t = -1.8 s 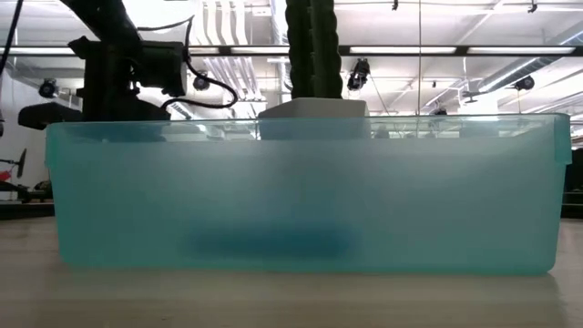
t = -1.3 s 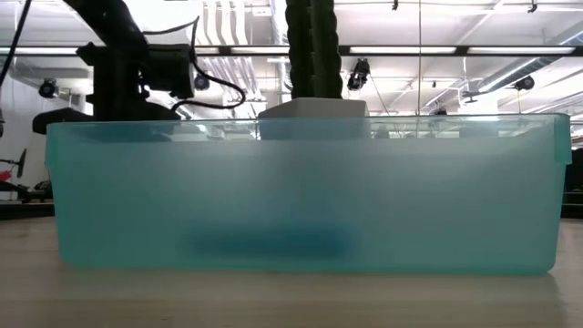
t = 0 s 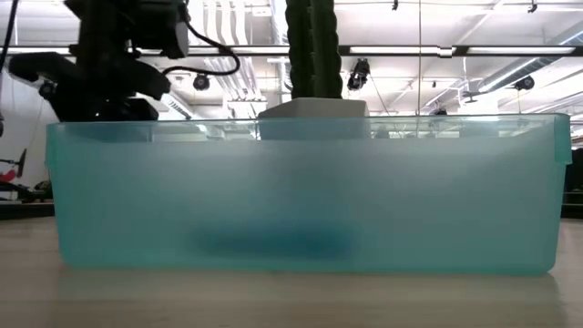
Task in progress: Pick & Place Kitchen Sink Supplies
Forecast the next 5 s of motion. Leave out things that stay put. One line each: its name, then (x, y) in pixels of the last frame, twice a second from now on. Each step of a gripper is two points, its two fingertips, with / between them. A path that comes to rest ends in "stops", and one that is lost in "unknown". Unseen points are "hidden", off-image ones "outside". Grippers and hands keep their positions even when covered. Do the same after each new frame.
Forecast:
robot's left gripper: (106, 155)/(90, 152) (112, 176)/(83, 180) (106, 192)/(75, 198) (114, 201)/(85, 209) (104, 213)/(88, 217) (80, 203)/(65, 204) (13, 141)/outside outside outside outside outside

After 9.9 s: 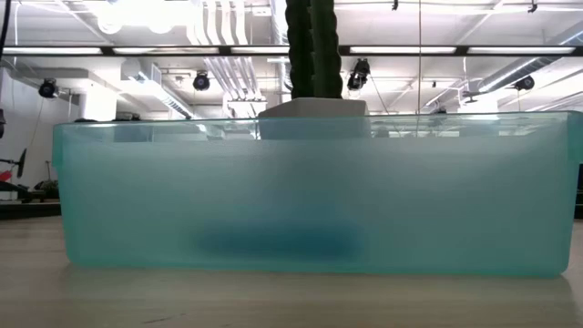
blue dish soap bottle: hidden hidden hidden hidden hidden hidden hidden hidden (412, 4) (429, 36) (434, 87)
robot's right gripper: outside outside outside outside outside outside outside outside outside (408, 20)/(425, 23) (419, 74)/(436, 76)

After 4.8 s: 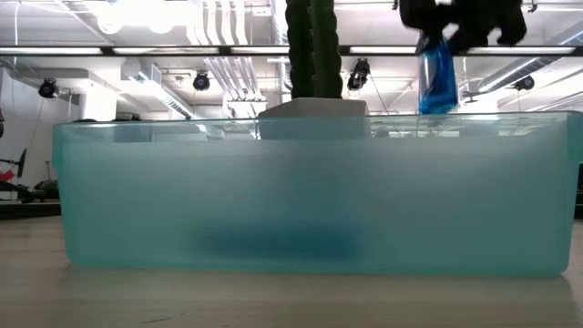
blue dish soap bottle: (436, 69) (431, 115) (428, 139) (427, 157) hidden hidden hidden (426, 173) stops
robot's right gripper: (417, 55)/(434, 58) (411, 92)/(428, 94) (409, 114)/(426, 116) (411, 128)/(428, 130) (408, 145)/(424, 145) (406, 151)/(427, 152) (377, 110)/(401, 109) (401, 32)/(423, 31) outside outside outside

